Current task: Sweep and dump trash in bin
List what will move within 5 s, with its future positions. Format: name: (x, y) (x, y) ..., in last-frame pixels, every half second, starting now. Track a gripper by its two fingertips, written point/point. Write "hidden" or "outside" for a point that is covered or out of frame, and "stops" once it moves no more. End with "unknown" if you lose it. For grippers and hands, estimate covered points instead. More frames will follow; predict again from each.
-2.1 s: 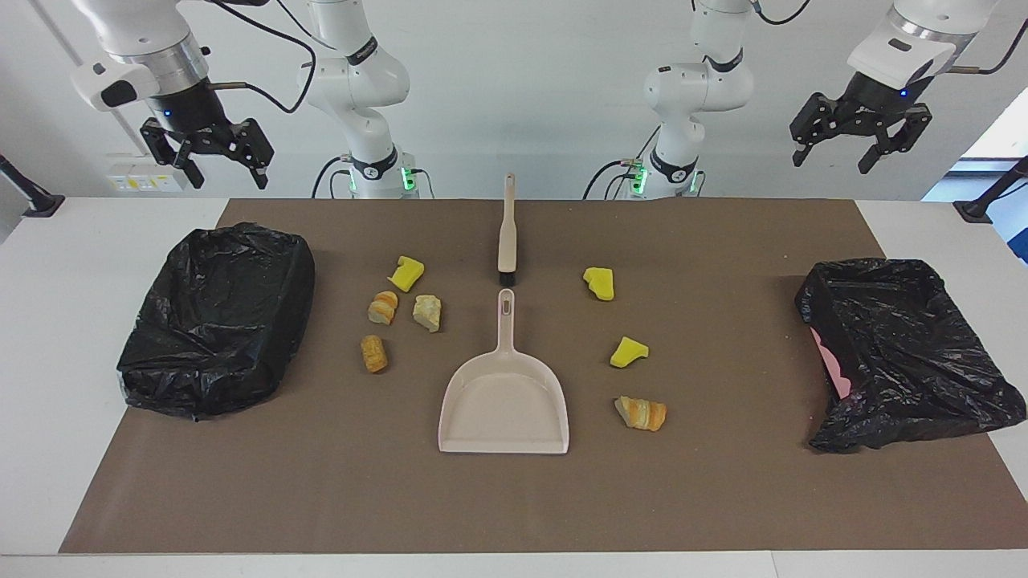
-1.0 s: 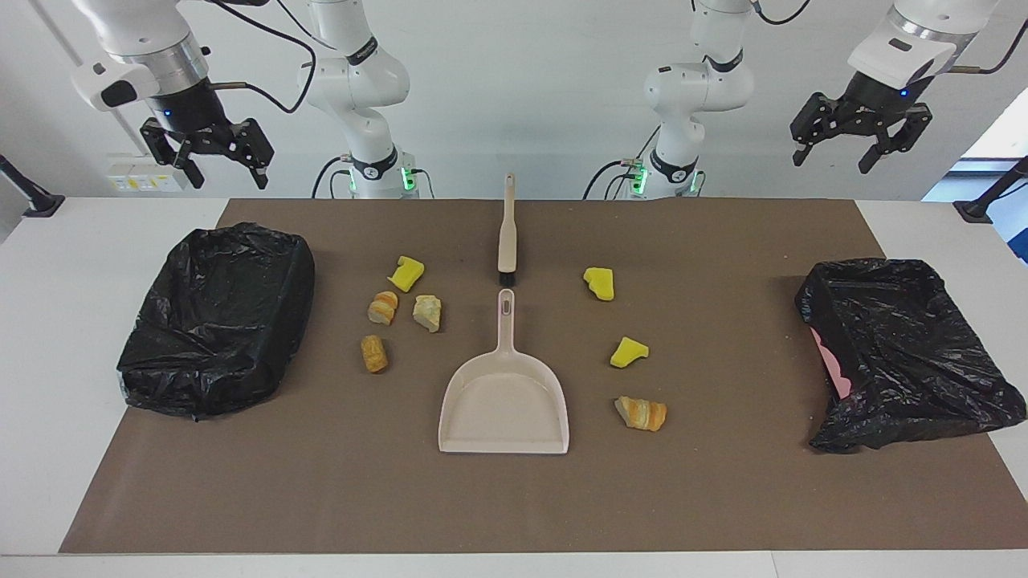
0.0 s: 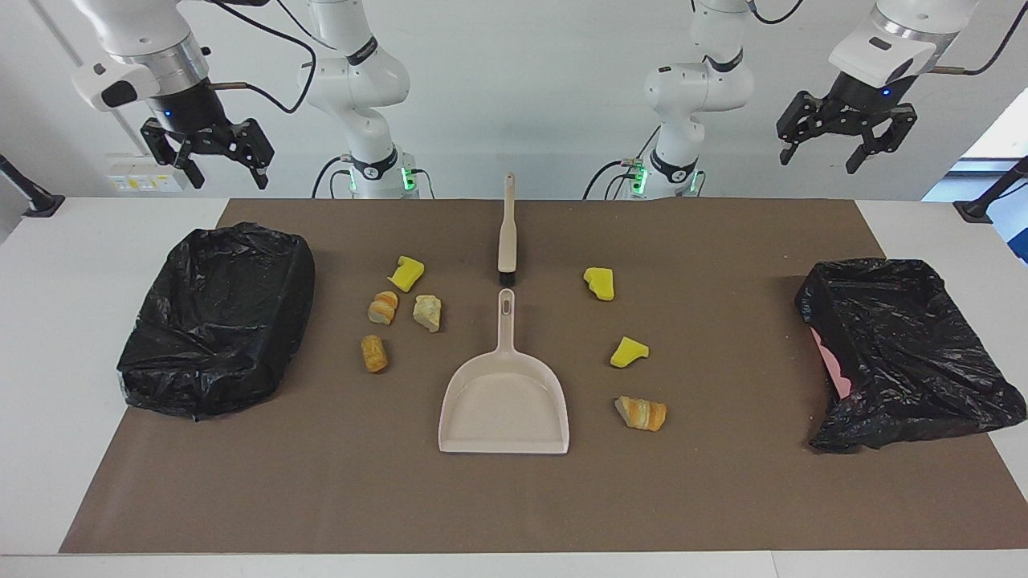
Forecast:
beige hand brush: (508, 234) (508, 234) (508, 234) (508, 234) (508, 234) (508, 234) (508, 234) (508, 234) (508, 235) (517, 237) (552, 250)
robot's left gripper: (788, 161)/(849, 168) (744, 154)/(804, 166) (650, 157)/(705, 169) (553, 171)/(600, 178) (520, 179)/(561, 184) (494, 196)/(532, 199) (495, 196)/(531, 199) (495, 198)/(529, 200) (500, 201)/(523, 203) (511, 202)/(521, 203) (543, 206)/(554, 204)

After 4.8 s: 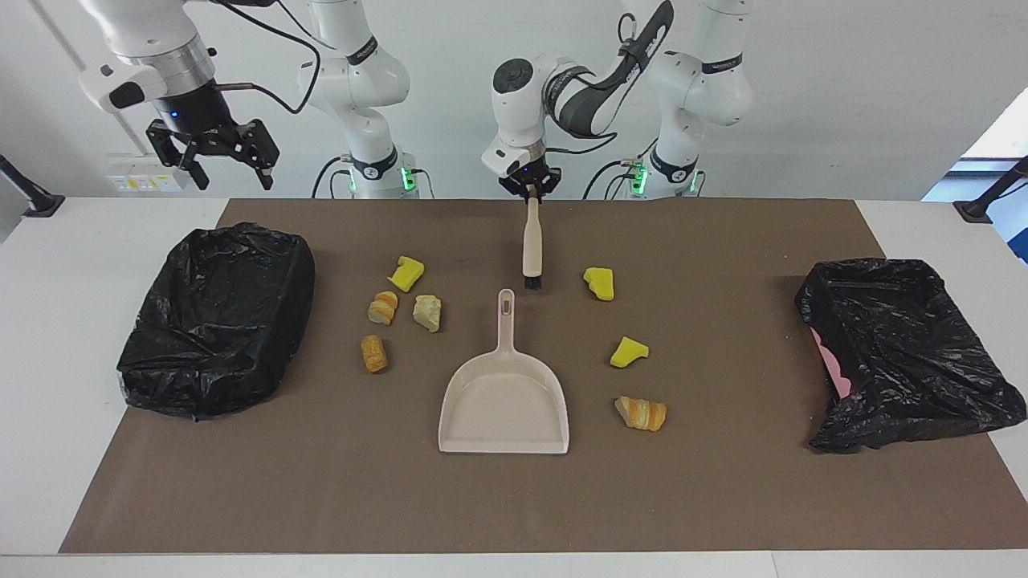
beige hand brush: (532, 238) (587, 272) (644, 327) (678, 377) (681, 396) (676, 408) (672, 386) (659, 347) (638, 322) (645, 309) (653, 300)
beige dustpan: (504, 392) (504, 392) (504, 392) (504, 392) (504, 392) (504, 392) (514, 392) (520, 377) (509, 335) (496, 301) (498, 291)
yellow sponge wedge: (628, 352) (628, 352) (628, 352) (628, 352) (628, 352) (628, 352) (628, 344) (622, 321) (607, 303) (599, 297) (599, 297)
striped croissant piece: (641, 413) (641, 413) (641, 413) (640, 413) (637, 409) (635, 404) (632, 377) (623, 341) (608, 321) stops
robot's left gripper: (528, 202)/(538, 202) (575, 229)/(586, 227) (641, 283)/(653, 283) (695, 329)/(708, 333) (733, 370)/(746, 377) (726, 397)/(733, 408) (721, 386)/(724, 397) (706, 335)/(710, 345) (674, 297)/(680, 305) (677, 281)/(686, 287) (672, 255)/(684, 257)
robot's right gripper: (207, 186)/(266, 186) (274, 216)/(333, 216) (371, 284)/(425, 288) (457, 316)/(506, 316) (480, 325)/(525, 323) (491, 325)/(514, 324) (496, 324)/(511, 323) (477, 318)/(491, 312) (440, 293)/(449, 281) (418, 291)/(422, 278) (434, 277)/(436, 266)

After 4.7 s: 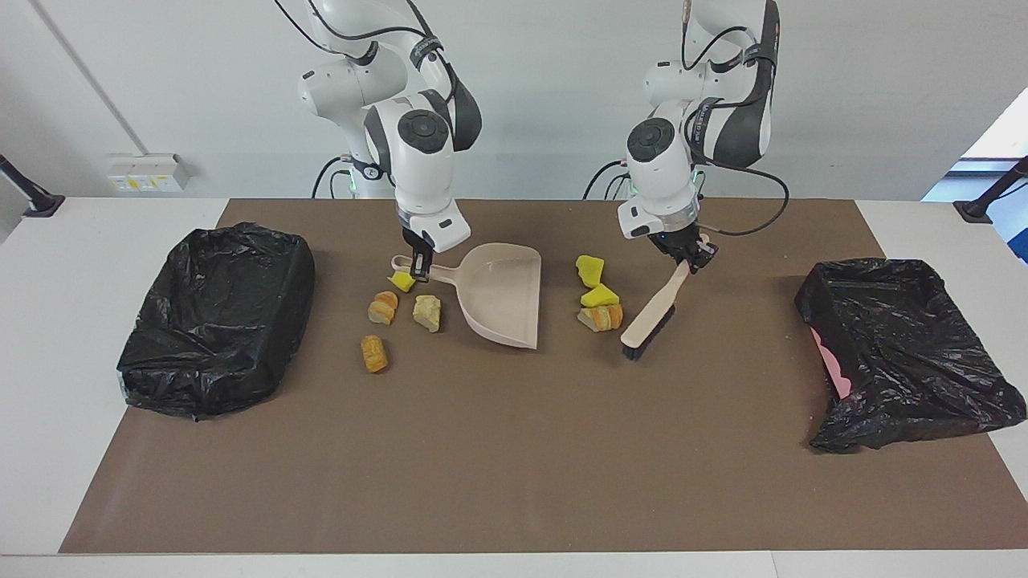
beige hand brush: (660, 303) (646, 296) (622, 287) (575, 274) (559, 269) (583, 251) (588, 241) (571, 244) (566, 237) (566, 217) (543, 206)
beige dustpan: (491, 291) (504, 291) (516, 292) (520, 297) (520, 297) (520, 297) (520, 297) (520, 297) (509, 299) (476, 299) (381, 274)
yellow sponge piece: (589, 270) (589, 270) (586, 268) (571, 265) (563, 273) (562, 279) (559, 279) (551, 278) (537, 280) (507, 282) (419, 258)
yellow sponge wedge: (599, 297) (599, 297) (583, 293) (530, 279) (521, 278) (520, 278) (520, 278) (520, 278) (509, 279) (480, 278) (390, 250)
striped croissant piece: (601, 318) (601, 318) (583, 316) (527, 311) (520, 311) (520, 311) (520, 311) (520, 311) (508, 313) (470, 314) (368, 289)
robot's left gripper: (683, 268)/(694, 272) (658, 248)/(669, 249) (623, 247)/(634, 248) (571, 228)/(582, 231) (550, 227)/(561, 229) (578, 206)/(589, 204) (576, 202)/(586, 200) (547, 208)/(558, 207) (557, 191)/(568, 190) (546, 180)/(557, 178) (528, 177)/(537, 176)
robot's right gripper: (423, 281)/(425, 269) (442, 277)/(444, 265) (451, 281)/(453, 270) (455, 288)/(458, 277) (455, 288)/(458, 277) (455, 288)/(458, 277) (455, 288)/(458, 277) (455, 288)/(458, 277) (451, 288)/(454, 277) (408, 281)/(413, 270) (297, 239)/(308, 228)

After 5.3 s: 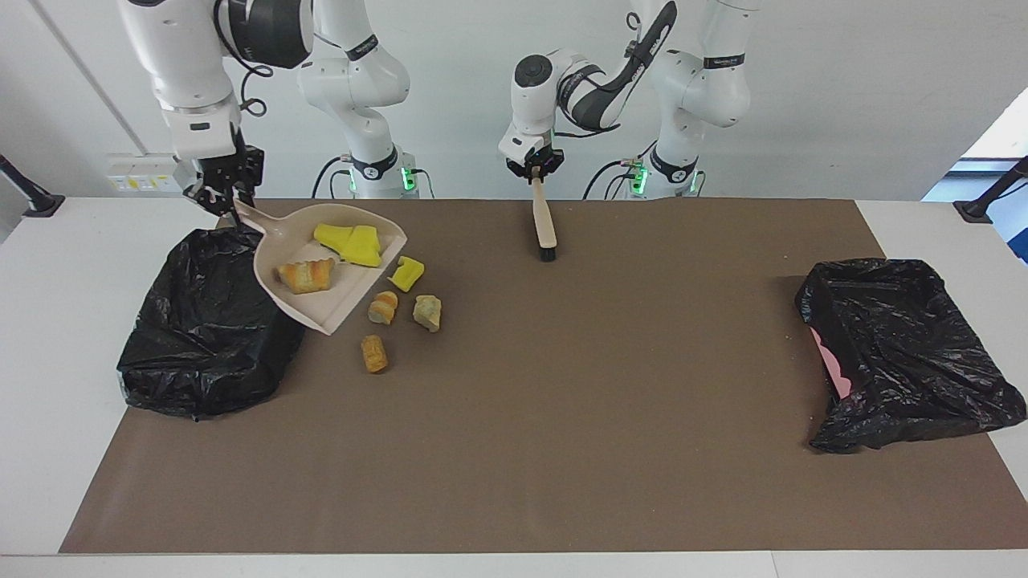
beige dustpan: (320, 262) (227, 241) (184, 245) (182, 256) (175, 258) (162, 251) (175, 236) (242, 224) (325, 263) (401, 289) (487, 329)
yellow sponge piece: (363, 246) (271, 229) (229, 237) (242, 252) (264, 259) (262, 260) (262, 260) hidden (262, 260) stops
yellow sponge wedge: (332, 238) (242, 218) (200, 224) (210, 242) (229, 255) (232, 263) (227, 270) (217, 278) stops
striped croissant piece: (305, 276) (214, 254) (174, 258) (202, 277) (254, 288) (271, 281) stops
robot's left gripper: (528, 182)/(538, 181) (520, 185)/(546, 182) (541, 193)/(583, 194) (617, 194)/(668, 196) (705, 170)/(760, 174) (746, 170)/(803, 177) (777, 169)/(836, 176) (782, 166)/(842, 174) stops
robot's right gripper: (236, 223)/(249, 212) (132, 197)/(146, 186) (80, 196)/(94, 186) (84, 220)/(93, 208) (87, 227)/(93, 214) (64, 215)/(70, 201) (62, 183)/(68, 169) (159, 164)/(167, 153) (252, 193)/(268, 187) (356, 215)/(374, 212) (463, 257)/(479, 256)

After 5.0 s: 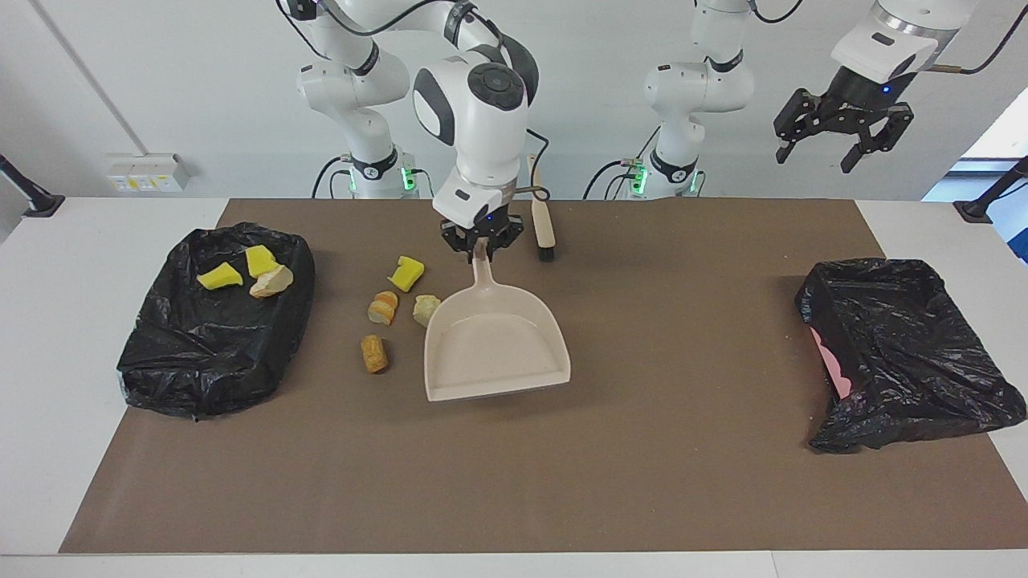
beige dustpan: (493, 332) (558, 365) (559, 386) stops
robot's left gripper: (784, 159)/(845, 167) (781, 159)/(841, 167) (784, 158)/(844, 166) (775, 158)/(836, 167) (769, 166)/(831, 175) (694, 233)/(752, 244) (581, 297)/(631, 304) (534, 317)/(579, 322) (531, 314)/(575, 318) stops
robot's right gripper: (469, 260)/(486, 259) (543, 294)/(559, 293) (546, 320)/(561, 320) (538, 324)/(566, 322) (526, 275)/(571, 270) (505, 203)/(548, 195) (506, 183)/(545, 174) (520, 186)/(555, 177) (521, 185)/(555, 177) (520, 186)/(553, 177) (531, 187)/(540, 185)

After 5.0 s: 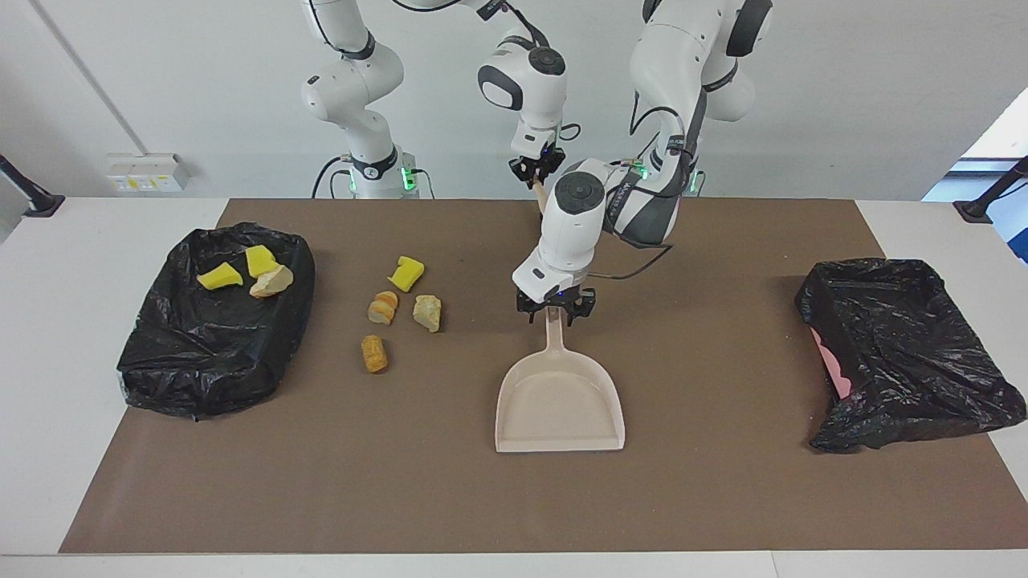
beige hand brush: (545, 212) (537, 212) (496, 213) (430, 251) (359, 300) (351, 329) (419, 315) (470, 288) (402, 275) (370, 268) (402, 265)
beige dustpan: (559, 392) (558, 392) (547, 387) (542, 354) (531, 337) (520, 308) (517, 300) (515, 299) (513, 293) (513, 288) (510, 282)
yellow sponge piece: (406, 273) (406, 273) (406, 273) (406, 273) (406, 273) (406, 273) (406, 273) (406, 273) (406, 273) (413, 272) (429, 269)
small round bread piece: (382, 307) (382, 307) (382, 307) (382, 307) (382, 307) (382, 307) (386, 305) (387, 305) (387, 305) (397, 305) (423, 304)
pale bread chunk: (427, 311) (427, 311) (427, 311) (427, 311) (427, 311) (427, 311) (440, 305) (495, 280) (491, 280) (492, 271) (491, 263)
golden bread roll: (374, 353) (374, 353) (374, 353) (374, 353) (374, 353) (374, 353) (445, 333) (512, 311) (509, 304) (505, 298) (500, 291)
robot's left gripper: (531, 320)/(567, 323) (541, 323)/(557, 324) (547, 312)/(563, 314) (569, 279)/(583, 285) (581, 277)/(592, 286) (577, 261)/(585, 272) (575, 259)/(581, 270) stops
robot's right gripper: (531, 187)/(540, 185) (523, 188)/(532, 186) (483, 181)/(494, 180) (422, 218)/(434, 218) (350, 261)/(364, 262) (332, 290)/(345, 290) (409, 281)/(420, 279) (464, 253)/(474, 249) (390, 231)/(403, 231) (353, 227)/(365, 228) (382, 225)/(393, 224)

